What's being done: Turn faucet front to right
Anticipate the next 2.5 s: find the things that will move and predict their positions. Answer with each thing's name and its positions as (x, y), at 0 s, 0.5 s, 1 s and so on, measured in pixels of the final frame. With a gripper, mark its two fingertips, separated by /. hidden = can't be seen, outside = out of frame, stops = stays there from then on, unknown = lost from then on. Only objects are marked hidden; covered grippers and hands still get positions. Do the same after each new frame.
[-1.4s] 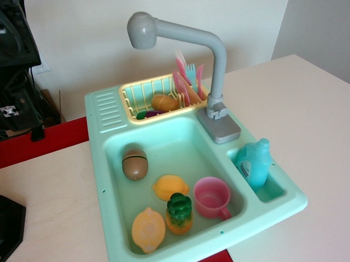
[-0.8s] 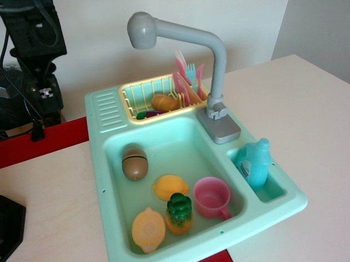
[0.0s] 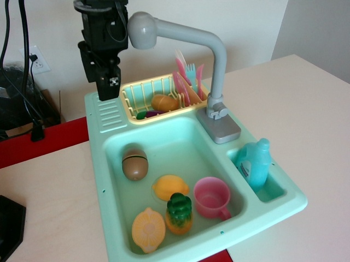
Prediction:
gray toy faucet: (190, 44) (191, 44) (193, 46) (197, 48) stops
black robot gripper: (109, 98)/(93, 81) (127, 96)/(110, 79) (129, 106)/(114, 87) (116, 123)/(100, 98) (87, 120)/(67, 98) (50, 135)/(25, 112)

